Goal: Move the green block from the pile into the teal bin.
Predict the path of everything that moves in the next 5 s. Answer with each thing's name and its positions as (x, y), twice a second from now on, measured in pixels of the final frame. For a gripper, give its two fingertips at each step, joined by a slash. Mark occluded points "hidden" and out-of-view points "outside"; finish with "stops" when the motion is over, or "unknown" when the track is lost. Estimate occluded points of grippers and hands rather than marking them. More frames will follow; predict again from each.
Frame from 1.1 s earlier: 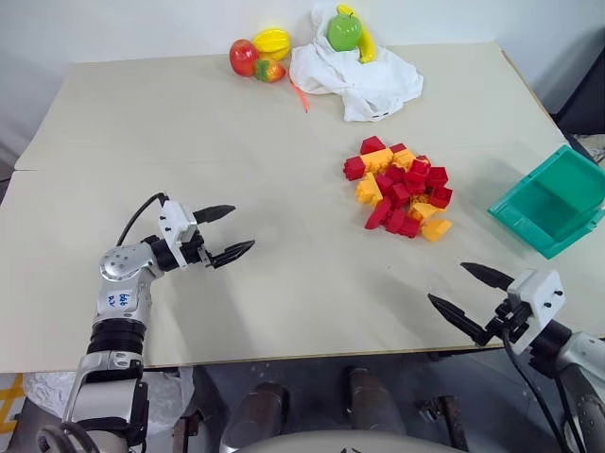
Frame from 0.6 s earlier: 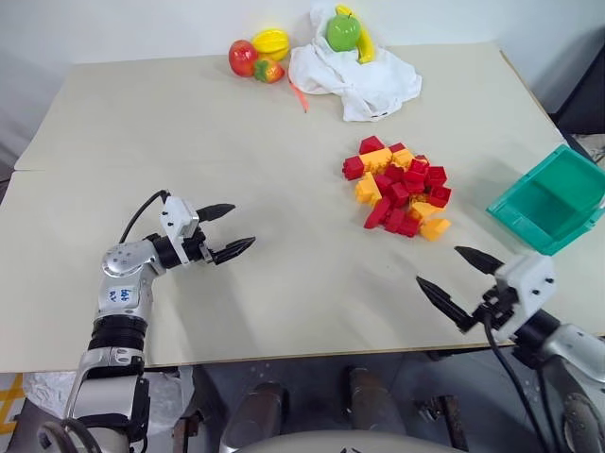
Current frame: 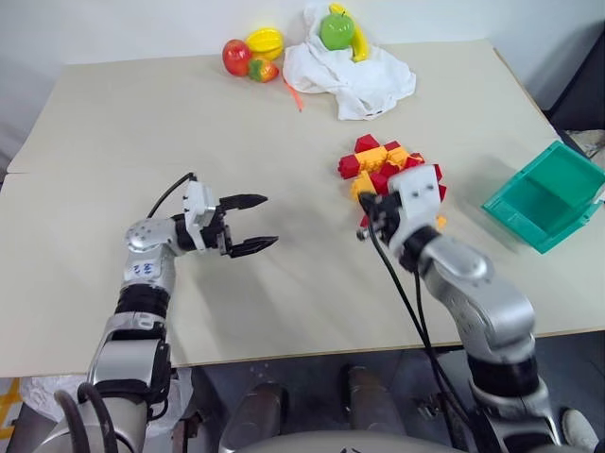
green block: hidden hidden hidden hidden hidden (421, 180) (417, 179) (416, 177) (401, 169) (394, 162) (384, 178)
red square block: (431, 175) (423, 170) (442, 171) (464, 176) (478, 181) (486, 184) (483, 183) hidden hidden hidden (469, 176)
red square block: (414, 166) (406, 163) hidden (443, 159) (452, 162) (460, 164) (457, 163) hidden hidden hidden hidden
red square block: (436, 193) (427, 191) (433, 192) (441, 197) (451, 204) (459, 208) (455, 207) (454, 207) (459, 211) (467, 219) (461, 219)
long red block: (373, 211) (367, 210) (364, 208) (365, 208) (368, 213) (372, 215) (368, 214) (367, 214) (359, 212) stops
left gripper: (268, 198)/(279, 238) (281, 187)/(289, 229) (282, 185)/(292, 226) (282, 182)/(294, 223) (281, 184)/(293, 226) (281, 186)/(291, 227) (281, 190)/(291, 232) (283, 196)/(292, 242) (273, 200)/(285, 243) (281, 193)/(293, 237) (284, 186)/(297, 228)
right gripper: (394, 184)/(359, 193) (400, 174)/(371, 179) (420, 178)/(390, 186) (431, 181)/(397, 190) (438, 188)/(411, 202) (470, 188)/(443, 215) (478, 173)/(443, 207) (419, 159)/(398, 186) (406, 159)/(395, 181) (406, 163)/(389, 176) (398, 176)/(378, 205)

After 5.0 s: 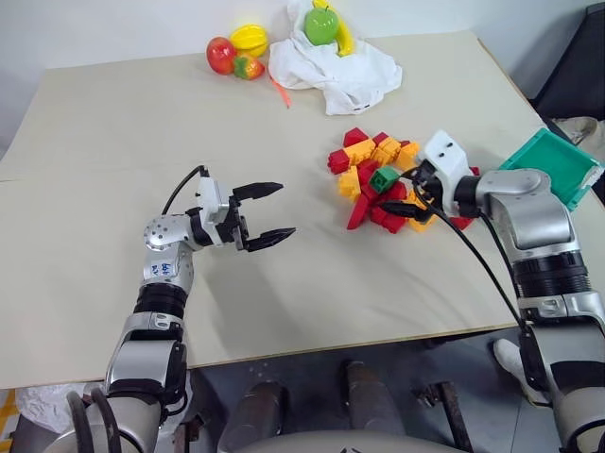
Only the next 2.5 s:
green block: (384, 178) (388, 180) (392, 180) (450, 178) (520, 176) (538, 195)
red square block: (469, 176) hidden hidden hidden (485, 181) (486, 181)
red square block: (461, 219) (463, 218) (463, 218) (470, 220) (475, 223) (478, 224)
yellow sloped block: (422, 220) (423, 220) (424, 222) (431, 223) (436, 225) (440, 226)
yellow studded block: (423, 201) (427, 205) (431, 210) (437, 207) (442, 205) (445, 205)
left gripper: (284, 186)/(297, 228) (284, 187)/(297, 229) (283, 188)/(297, 229) (313, 184)/(326, 227) (348, 183)/(359, 227) (358, 183)/(371, 226)
right gripper: (398, 176)/(378, 205) (391, 170)/(372, 194) (389, 172)/(373, 187) (449, 168)/(434, 177) (521, 165)/(505, 168) (554, 154)/(527, 166)

